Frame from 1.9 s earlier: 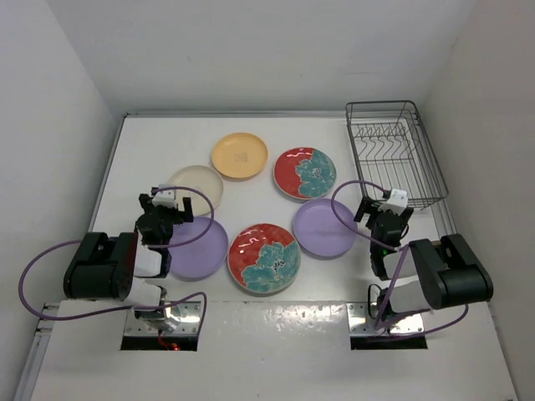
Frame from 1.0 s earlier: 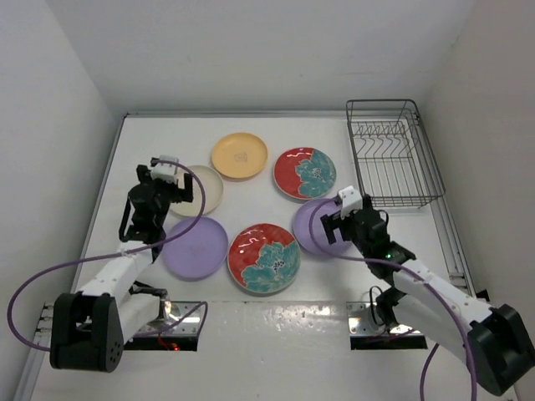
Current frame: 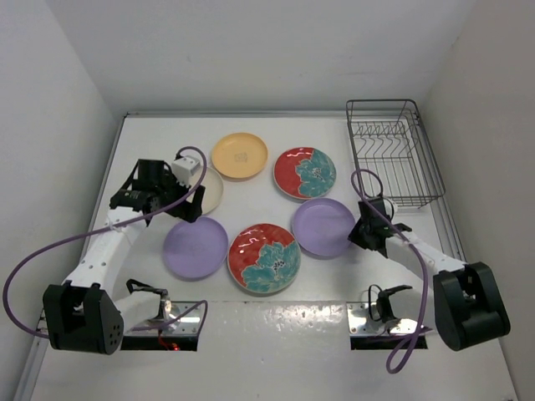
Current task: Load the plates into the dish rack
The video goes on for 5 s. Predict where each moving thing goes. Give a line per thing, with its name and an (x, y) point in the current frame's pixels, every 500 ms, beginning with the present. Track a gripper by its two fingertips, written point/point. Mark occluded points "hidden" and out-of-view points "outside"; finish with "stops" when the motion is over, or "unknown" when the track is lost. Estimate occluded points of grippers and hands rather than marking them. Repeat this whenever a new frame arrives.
purple plate: (324, 228) (317, 203) (386, 96) (435, 99) (421, 110) (420, 115) (421, 122) (414, 137) (425, 161) (399, 174) (390, 172)
robot's left gripper: (178, 200)/(202, 212) (177, 196)/(201, 208) (177, 189)/(201, 201) (182, 182)/(205, 192) stops
robot's right gripper: (352, 238)/(352, 238) (352, 198)/(352, 198) (418, 65)/(419, 65) (460, 89)/(461, 89) (441, 99)/(441, 99) (437, 103)/(438, 103) (435, 113)/(435, 113) (427, 123)/(432, 121) (414, 126)/(430, 120) (418, 161)/(444, 166) (412, 187)/(428, 197)

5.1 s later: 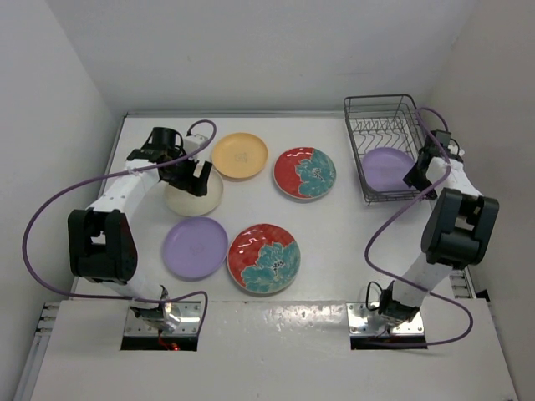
purple plate: (390, 171) (391, 157) (383, 169) (375, 203) (386, 191) (385, 190) (384, 190) (384, 190) (384, 189) (383, 188) (384, 180)
wire dish rack: (390, 149) (381, 140) (377, 146) (377, 178) (389, 167) (387, 166) stops
robot's right gripper: (412, 187)/(427, 197) (417, 179)/(419, 182) (414, 188)/(415, 189) (403, 232)/(403, 233) (411, 214)/(411, 216) (408, 212)/(409, 216) (414, 195)/(421, 205) (410, 192)/(423, 202) (407, 200)/(415, 205) (407, 204)/(411, 207) (413, 194)/(413, 194)

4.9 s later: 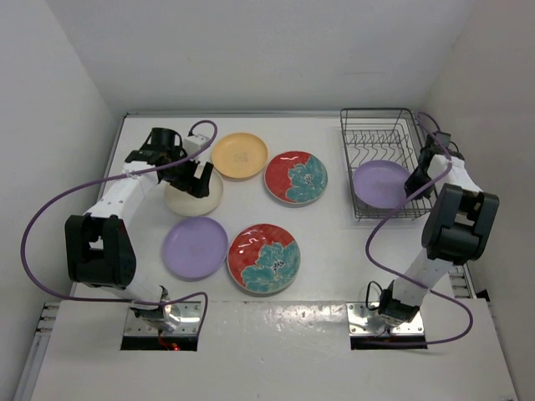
purple plate: (382, 184) (393, 163) (425, 127) (426, 115) (416, 126) (408, 139) (407, 139) hidden (406, 139) stops
robot's left gripper: (187, 182)/(209, 193) (187, 182)/(209, 193) (187, 182)/(208, 193) (184, 182)/(206, 192) (184, 182)/(205, 192) (184, 182)/(205, 192) (183, 182)/(205, 192) (158, 185)/(182, 188) (154, 197)/(176, 197) (156, 228)/(172, 238) (170, 243)/(172, 244)
robot's right gripper: (411, 198)/(411, 198) (429, 164)/(429, 164) (465, 103)/(465, 103) (443, 104)/(444, 104) (431, 123)/(431, 123) (421, 128)/(422, 127) (405, 137)/(426, 129) (382, 135)/(417, 131) (361, 166)/(396, 161) (352, 179)/(386, 173) (350, 179)/(385, 171)

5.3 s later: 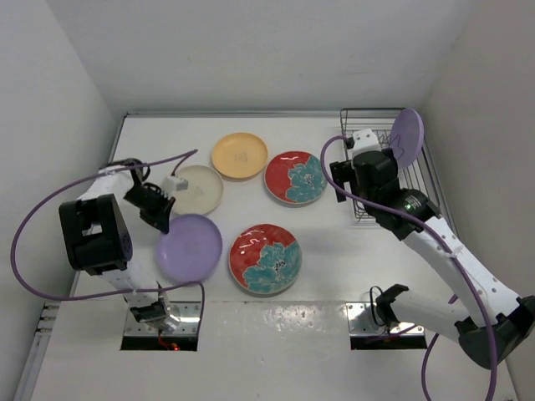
purple plate: (189, 249) (236, 172) (246, 175) (250, 176) (297, 141) hidden hidden (399, 137) stops
robot's left gripper: (168, 231)/(168, 231) (213, 144)/(213, 144) (219, 154)/(219, 154) (228, 156)/(228, 156) (204, 137)/(224, 157) (176, 138)/(200, 152) (170, 146)/(194, 157) (172, 146)/(196, 157) (165, 149)/(189, 159) (158, 156)/(183, 165) (148, 174)/(171, 177)
robot's right gripper: (343, 182)/(377, 172) (279, 167)/(305, 156) (280, 169)/(301, 160) (268, 185)/(278, 179) (298, 146)/(302, 145) (412, 124)/(416, 124) (411, 134)/(416, 133) (404, 147)/(408, 146) (394, 151)/(412, 149) (408, 137)/(428, 135) (387, 126)/(419, 124)

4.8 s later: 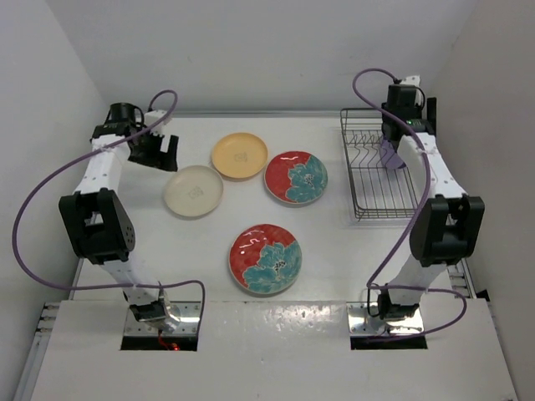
cream plate: (193, 191) (193, 191) (191, 187) (216, 176) (232, 173) (309, 124) hidden (390, 134) stops
robot's left gripper: (152, 163)/(177, 169) (162, 189)/(177, 190) (168, 178)/(168, 178) (204, 141)/(204, 141) (213, 151)/(213, 151) (180, 136)/(204, 150) (175, 140)/(199, 151) (173, 141)/(197, 152) (174, 143)/(198, 154) (190, 158)/(211, 166) (204, 156)/(224, 161)
robot's right gripper: (402, 131)/(432, 129) (367, 138)/(400, 137) (328, 159)/(359, 152) (259, 164)/(281, 155) (258, 165)/(259, 164) (320, 124)/(323, 123) (418, 114)/(421, 114) (410, 131)/(412, 131) (397, 138)/(401, 138) (390, 134)/(419, 132) (378, 135)/(411, 134)

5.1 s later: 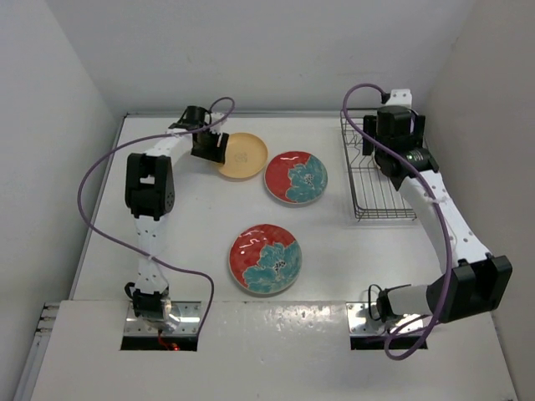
orange plate: (239, 155) (241, 155) (241, 142) (260, 157) (309, 129) (378, 126) (380, 134) (382, 139) stops
red and teal floral plate: (296, 177) (307, 182) stops
robot's left gripper: (210, 158)/(225, 162) (213, 151)/(213, 151) (228, 117)/(228, 117) (237, 135)/(237, 135) (213, 126)/(232, 140) (203, 136)/(224, 149) (199, 136)/(221, 149) (199, 137)/(220, 150) (205, 159)/(221, 174) (206, 198)/(220, 216) (197, 211)/(213, 230)
robot's right gripper: (377, 141)/(410, 142) (367, 148)/(399, 148) (289, 152)/(316, 146) (283, 155)/(283, 155) (351, 116)/(351, 116) (402, 116)/(403, 116) (394, 126)/(395, 125) (383, 135)/(399, 130) (361, 135)/(396, 133) (299, 241)/(323, 240) (285, 257)/(295, 257)

